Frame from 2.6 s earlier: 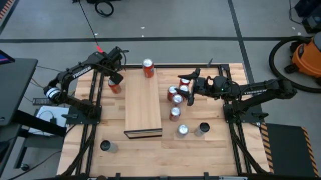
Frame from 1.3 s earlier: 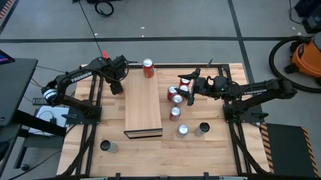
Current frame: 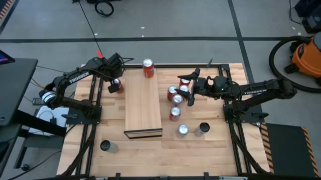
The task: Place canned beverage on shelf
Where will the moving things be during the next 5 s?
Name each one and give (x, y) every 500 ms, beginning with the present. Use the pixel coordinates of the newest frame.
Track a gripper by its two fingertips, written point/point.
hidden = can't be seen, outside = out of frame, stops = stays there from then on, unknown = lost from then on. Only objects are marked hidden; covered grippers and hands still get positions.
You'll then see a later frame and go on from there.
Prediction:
red soda can: (118, 86) (118, 85) (118, 85) (118, 84) (118, 84) (118, 84) (118, 85) (117, 85) (114, 87) (116, 80) (123, 72)
robot's left gripper: (111, 76)/(115, 87) (112, 80)/(117, 87) (111, 82)/(118, 86) (111, 79)/(119, 84) (113, 76)/(114, 86) (115, 74)/(115, 84) (117, 77)/(116, 87) (115, 79)/(117, 87) (112, 81)/(113, 89) (112, 73)/(115, 81) (117, 65)/(120, 74)

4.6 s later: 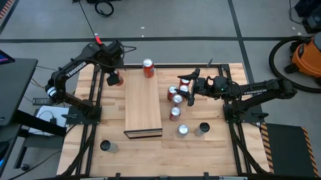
red soda can: (117, 78) (125, 71) (131, 70) (132, 70) (132, 71) stops
robot's left gripper: (113, 71)/(115, 80) (119, 64)/(122, 73) (128, 63)/(130, 71) (129, 64)/(132, 73) (127, 65)/(130, 73) (126, 63)/(130, 74) (127, 61)/(130, 71) (130, 65)/(133, 78) (113, 68)/(116, 79) (115, 63)/(119, 72) (117, 62)/(122, 70)

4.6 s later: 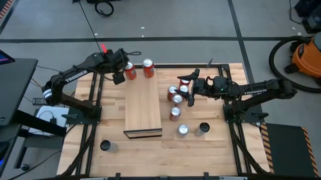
robot's left gripper: (115, 63)/(119, 72) (118, 62)/(122, 70) (120, 62)/(124, 70) (118, 63)/(122, 72) (112, 98)/(115, 105) (108, 119)/(110, 128) (108, 138)/(110, 146) (114, 141)/(116, 147) (112, 138)/(114, 150) (112, 143)/(111, 153) (114, 147)/(109, 156)

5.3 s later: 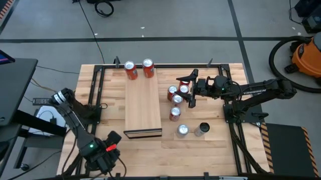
silver can with black top: hidden hidden hidden hidden hidden hidden hidden hidden (114, 124) (117, 116) (125, 105)
robot's left gripper: (113, 146)/(106, 154) (111, 146)/(103, 152) (109, 144)/(102, 150) (109, 140)/(100, 150) (107, 140)/(97, 149) (105, 138)/(96, 146) (104, 136)/(100, 145) (104, 132)/(105, 141) (103, 123)/(108, 130) (105, 114)/(111, 119) (112, 100)/(118, 104)
robot's right gripper: (174, 92)/(176, 79) (174, 92)/(176, 80) (174, 93)/(176, 80) (174, 93)/(176, 80) (174, 93)/(175, 80) (174, 94)/(175, 80) (174, 94)/(175, 80) (174, 94)/(175, 80) (174, 94)/(175, 80) (174, 94)/(175, 81) (167, 101)/(168, 88)

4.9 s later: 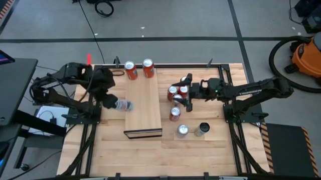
silver can with black top: (122, 105) (134, 103) (143, 99) (145, 95) (145, 94) (146, 94) (146, 87) (146, 81) (146, 81) (147, 83) (147, 85)
robot's left gripper: (110, 103)/(116, 107) (127, 99)/(132, 104) (131, 96)/(137, 101) (136, 94)/(141, 98) (137, 91)/(142, 97) (137, 78)/(140, 88) (131, 77)/(134, 88) (130, 78)/(132, 89) (133, 79)/(135, 89) (142, 86)/(143, 97) (148, 85)/(149, 96)
robot's right gripper: (170, 99)/(171, 86) (152, 104)/(154, 91) (141, 107)/(142, 92) (141, 101)/(143, 87) (142, 99)/(143, 89) (146, 99)/(147, 89) (142, 94)/(143, 84) (142, 85)/(145, 76) (142, 85)/(144, 76) (143, 87)/(144, 76) (143, 91)/(143, 80)

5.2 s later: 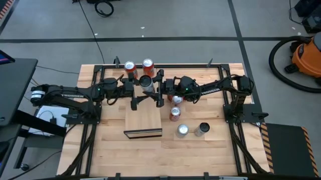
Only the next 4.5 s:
robot's left gripper: (149, 84)/(151, 95) (149, 83)/(151, 93) (146, 83)/(148, 92) (140, 87)/(141, 95) (140, 89)/(140, 97) (143, 86)/(144, 95) (149, 85)/(150, 94) (149, 85)/(151, 93) (149, 86)/(150, 94) (144, 80)/(146, 92)
robot's right gripper: (143, 91)/(143, 80) (142, 90)/(143, 79) (142, 92)/(144, 78) (148, 94)/(149, 81) (145, 93)/(147, 80) (145, 90)/(146, 77) (145, 87)/(146, 75) stops

